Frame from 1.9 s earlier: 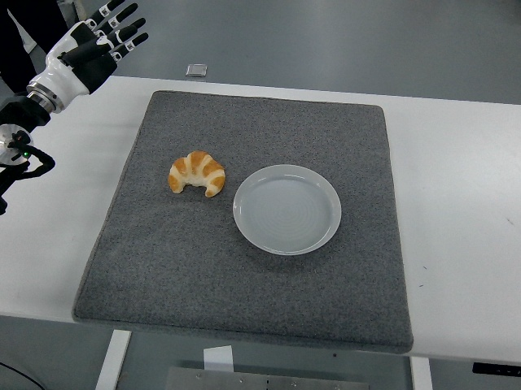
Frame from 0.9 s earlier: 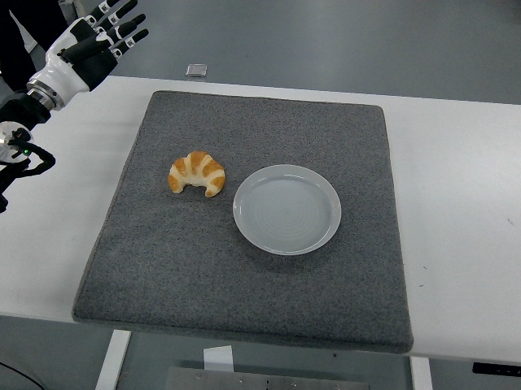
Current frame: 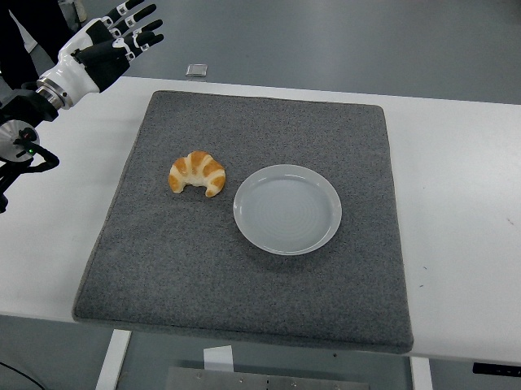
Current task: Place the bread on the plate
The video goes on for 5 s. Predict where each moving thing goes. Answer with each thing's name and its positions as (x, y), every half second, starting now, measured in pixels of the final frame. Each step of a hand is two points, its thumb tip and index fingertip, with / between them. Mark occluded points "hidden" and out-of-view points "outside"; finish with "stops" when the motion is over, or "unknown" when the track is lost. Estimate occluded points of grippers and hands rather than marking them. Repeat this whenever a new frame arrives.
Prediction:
golden croissant: (197, 171) (197, 171) (197, 171) (197, 171) (198, 171) (200, 170) (203, 165) (186, 127) (204, 46) (314, 66) (325, 155)
black and white robot hand: (153, 35)/(144, 0) (204, 113)/(216, 48) (188, 145)/(224, 87) (192, 171)/(225, 116) (204, 186)/(231, 132) (206, 187)/(230, 143) (209, 183)/(228, 153) (194, 144)/(210, 121) (212, 65)/(231, 40) (318, 87)/(343, 61) (328, 173)/(353, 153)

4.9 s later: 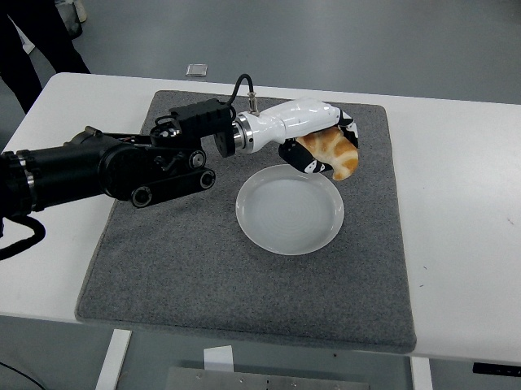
golden croissant: (329, 149) (307, 181) (296, 192) (288, 199) stops
black and white robot hand: (332, 167)/(357, 147) (310, 198)/(334, 179) (300, 209)/(323, 189) (293, 216)/(315, 195) (291, 211)/(315, 188) (289, 211)/(318, 173) (289, 176)/(318, 116) (278, 57)/(297, 23) outside outside (106, 0)/(94, 0)

